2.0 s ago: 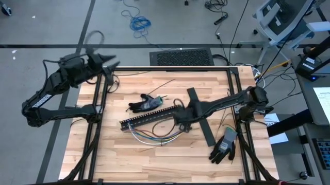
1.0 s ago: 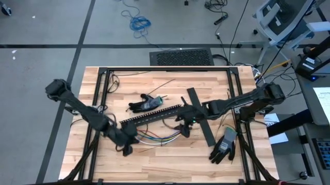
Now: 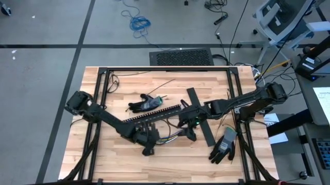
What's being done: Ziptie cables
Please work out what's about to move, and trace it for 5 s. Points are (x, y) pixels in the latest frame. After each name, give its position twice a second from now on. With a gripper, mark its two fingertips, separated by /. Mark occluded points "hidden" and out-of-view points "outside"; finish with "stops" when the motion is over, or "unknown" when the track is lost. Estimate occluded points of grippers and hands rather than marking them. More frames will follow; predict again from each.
black zip tie: (154, 145) (154, 145) (154, 145) (154, 145) (155, 145) (155, 144) (156, 141) (156, 138) (157, 136) (157, 134) (157, 132)
robot's left gripper: (156, 139)/(156, 139) (145, 147)/(145, 147) (149, 135)/(149, 141) (154, 141)/(154, 147) (153, 143)/(152, 149) (155, 144)/(155, 146) (157, 143)/(157, 143) (157, 139)/(157, 139) (158, 136)/(158, 136) stops
robot's right gripper: (178, 135)/(178, 128) (185, 139)/(184, 131) (183, 139)/(183, 131) (183, 137)/(183, 130) (183, 137)/(183, 130) (183, 137)/(183, 130) (174, 131)/(175, 124) (178, 130)/(178, 129) (164, 141)/(166, 133) (161, 138)/(162, 134) (162, 137)/(162, 137)

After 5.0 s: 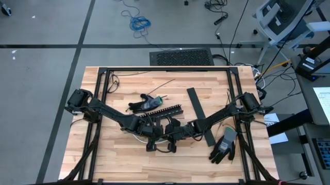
black zip tie: (157, 132) (158, 130) (158, 129) (158, 128) (158, 129) (162, 134) (167, 139) (167, 138) (167, 139) (167, 141) (167, 142)
robot's left gripper: (159, 136)/(159, 136) (160, 130)/(160, 130) (159, 121)/(159, 121) (157, 116)/(157, 116) (157, 113)/(158, 119) (144, 117)/(145, 124) (137, 136)/(136, 143) (143, 131)/(141, 138) (143, 134)/(141, 140) (160, 132)/(160, 138) (148, 127)/(147, 135)
robot's right gripper: (162, 137)/(162, 137) (163, 139)/(163, 139) (163, 140)/(163, 140) (163, 138)/(163, 138) (164, 143)/(166, 138) (189, 125)/(190, 116) (189, 124)/(190, 116) (188, 126)/(189, 118) stops

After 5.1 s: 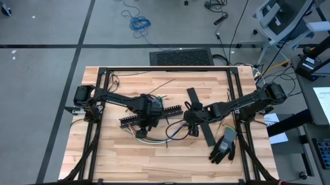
multicolored cable bundle: (157, 137) (157, 137) (157, 137) (157, 137) (157, 137) (156, 137) (156, 136) (155, 131) (154, 119) (157, 127) (161, 135)
black zip tie: (167, 142) (167, 143) (167, 143) (167, 144) (167, 144) (168, 144) (168, 145) (166, 138) (161, 115) (166, 129) (172, 140)
robot's left gripper: (144, 129)/(143, 137) (136, 136)/(131, 144) (146, 134)/(142, 143) (141, 133)/(138, 141) (141, 133)/(140, 136) (140, 136)/(140, 137) (140, 136)/(140, 137) (138, 139)/(139, 139) (132, 124)/(133, 124) (140, 128)/(140, 129) (147, 138)/(148, 140)
robot's right gripper: (186, 125)/(187, 117) (185, 124)/(187, 116) (184, 124)/(186, 116) (184, 124)/(186, 116) (182, 124)/(184, 116) (186, 131)/(187, 122) (181, 131)/(181, 123) (187, 133)/(187, 133) (182, 117)/(182, 117) (186, 119)/(186, 119) (193, 131)/(193, 131)

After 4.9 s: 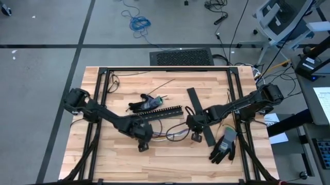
multicolored cable bundle: (161, 135) (160, 135) (160, 135) (160, 135) (160, 134) (161, 133) (163, 134) (166, 136) (168, 138) (166, 136) (162, 130)
black zip tie: (172, 139) (170, 144) (170, 143) (171, 142) (170, 141) (170, 138) (169, 142) (170, 147) (170, 155) (168, 153) (164, 139)
robot's left gripper: (147, 137)/(147, 139) (152, 130)/(152, 139) (164, 130)/(164, 139) (168, 135)/(167, 144) (164, 130)/(166, 138) (152, 131)/(152, 137) (150, 128)/(151, 134) (149, 131)/(148, 137) (149, 131)/(148, 137) (148, 135)/(148, 135) (141, 132)/(141, 132)
robot's right gripper: (192, 130)/(192, 130) (191, 132)/(191, 132) (190, 132)/(190, 132) (189, 130)/(189, 130) (189, 130)/(189, 130) (191, 130)/(191, 130) (192, 134)/(192, 134) (194, 140)/(194, 140) (196, 144)/(196, 144) (195, 143)/(195, 143) (190, 135)/(190, 135)

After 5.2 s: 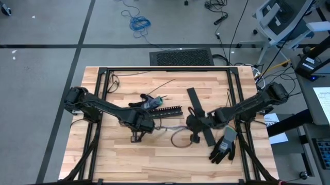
multicolored cable bundle: (160, 127) (158, 118) (163, 115) (167, 112) (177, 107) (174, 100) (171, 101) (168, 104) (167, 107) (167, 110) (167, 110)
black zip tie: (162, 133) (144, 129) (144, 133) (145, 139) (151, 128) (153, 109) (147, 104) (141, 102) (140, 105) (146, 115) (148, 118)
robot's left gripper: (137, 127)/(137, 127) (134, 121)/(134, 121) (150, 120)/(150, 120) (154, 123)/(155, 128) (127, 122)/(130, 132) (114, 121)/(122, 127) (121, 107)/(128, 112) (118, 97)/(124, 101) (133, 117)/(131, 125) (149, 109)/(150, 121) (154, 116)/(152, 128)
robot's right gripper: (187, 127)/(187, 127) (179, 113)/(179, 113) (173, 102)/(173, 102) (181, 98)/(181, 98) (190, 97)/(190, 97) (191, 91)/(191, 91) (184, 91)/(184, 91) (184, 94)/(184, 94) (183, 99)/(183, 99) (183, 102)/(183, 102) (183, 103)/(183, 103)

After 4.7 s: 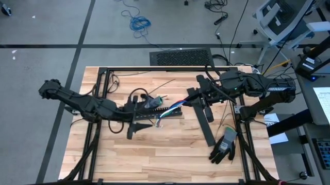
multicolored cable bundle: (167, 110) (168, 110) (166, 109) (165, 106) (165, 103) (166, 103) (167, 103) (169, 101) (169, 101) (172, 105) (159, 105)
black zip tie: (147, 117) (148, 118) (143, 109) (137, 101) (135, 99) (135, 99) (136, 100) (137, 97) (138, 96) (164, 103) (160, 92)
robot's left gripper: (154, 113)/(153, 126) (160, 115)/(158, 127) (165, 119)/(160, 130) (162, 122)/(158, 131) (162, 124)/(159, 133) (164, 126)/(161, 135) (170, 126)/(167, 134) (169, 128)/(167, 137) (170, 124)/(169, 130) (159, 129)/(159, 130) (138, 115)/(138, 116)
robot's right gripper: (183, 103)/(183, 103) (183, 103)/(183, 103) (180, 102)/(180, 102) (183, 97)/(183, 97) (182, 92)/(182, 92) (184, 91)/(184, 91) (184, 91)/(184, 91) (187, 88)/(187, 88) (187, 88)/(187, 88) (192, 91)/(192, 91) (186, 102)/(186, 102)

